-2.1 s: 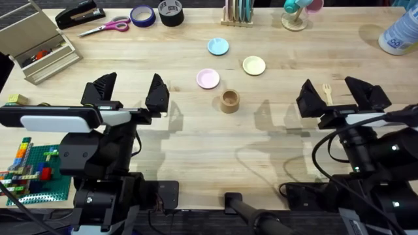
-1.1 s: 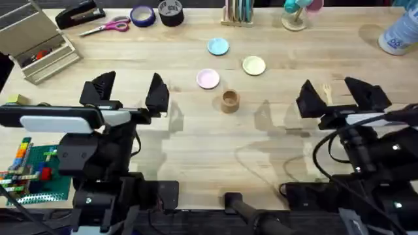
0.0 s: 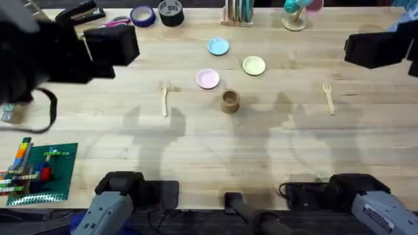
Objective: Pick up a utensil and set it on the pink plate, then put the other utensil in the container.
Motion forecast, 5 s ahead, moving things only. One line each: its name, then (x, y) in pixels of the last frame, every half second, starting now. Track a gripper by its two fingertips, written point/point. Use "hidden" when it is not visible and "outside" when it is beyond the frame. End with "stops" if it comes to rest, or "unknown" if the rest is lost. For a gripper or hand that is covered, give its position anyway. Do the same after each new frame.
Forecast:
robot's left gripper: (64, 31)/(122, 34) (73, 27)/(127, 29) (74, 27)/(127, 29) (74, 27)/(127, 29) (74, 27)/(127, 29) (95, 56)/(139, 51) (115, 76)/(152, 69) (131, 95)/(163, 88) (143, 98)/(171, 93) (151, 101)/(173, 98) (164, 99)/(164, 99)
robot's right gripper: (352, 40)/(407, 29) (345, 43)/(397, 30) stops

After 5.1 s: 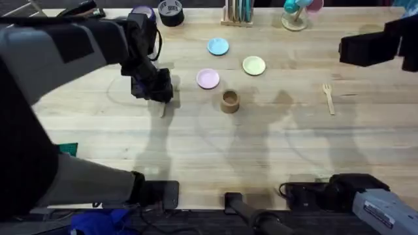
wooden spoon: (164, 101) (176, 69) (202, 70) (205, 78) stops
robot's left gripper: (163, 99)/(163, 99) (177, 64)/(177, 64) (202, 71)/(202, 71) (209, 76)/(209, 76) (206, 76)/(212, 77) (199, 63)/(218, 66) (174, 34)/(205, 39) (143, 53)/(184, 64) (111, 76)/(160, 88) (105, 79)/(155, 92) (98, 117)/(146, 131)
robot's right gripper: (345, 43)/(397, 30) (345, 43)/(397, 30) (345, 43)/(397, 30) (345, 43)/(397, 30) (345, 43)/(397, 30) (345, 43)/(397, 30) (345, 43)/(397, 30) (345, 43)/(397, 30) (345, 43)/(397, 30) (343, 51)/(394, 38) (351, 74)/(402, 70)

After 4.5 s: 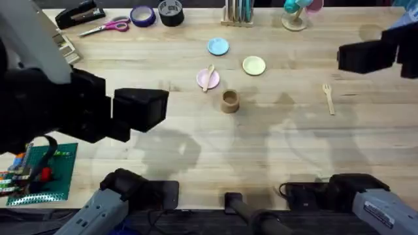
wooden fork: (329, 98) (329, 98) (329, 98) (329, 98) (329, 98) (329, 98) (329, 98) (328, 97) (327, 97) (325, 83) (310, 68)
robot's left gripper: (105, 79)/(155, 92) (98, 117)/(146, 131) (98, 117)/(146, 131) (98, 117)/(146, 131) (98, 117)/(146, 131) (98, 117)/(146, 131) (98, 117)/(146, 131) (98, 117)/(146, 131) (98, 117)/(146, 131) (119, 109)/(162, 132) (145, 91)/(181, 128)
robot's right gripper: (343, 51)/(394, 38) (351, 74)/(402, 70) (341, 92)/(384, 95) (321, 95)/(355, 97) (312, 100)/(343, 103) (313, 98)/(344, 102) (316, 97)/(336, 100) (328, 97)/(328, 97) (328, 96)/(328, 96) (329, 80)/(329, 80) (312, 65)/(313, 65)

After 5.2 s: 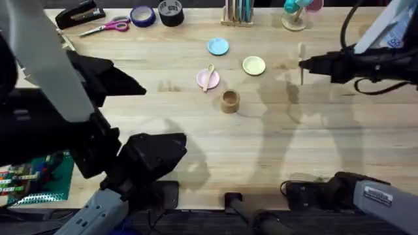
wooden fork: (301, 63) (262, 61) (251, 57) (254, 54) (248, 57) (234, 64) (223, 73) (225, 81) (227, 87) stops
robot's left gripper: (146, 92)/(181, 130) (147, 93)/(181, 132) (143, 106)/(177, 144) (140, 104)/(173, 143) stops
robot's right gripper: (302, 62)/(302, 62) (263, 63)/(263, 62) (252, 58)/(252, 58) (256, 56)/(257, 56) (247, 61)/(247, 61) (236, 66)/(236, 65) (225, 74)/(225, 74) (225, 79)/(225, 79) (227, 89)/(227, 89) (226, 91)/(229, 86) (221, 91)/(234, 69)

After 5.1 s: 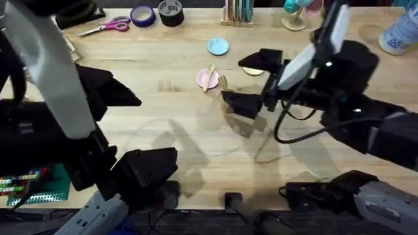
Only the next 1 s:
robot's right gripper: (223, 91)/(239, 64) (254, 82)/(278, 58) (288, 80)/(319, 58)

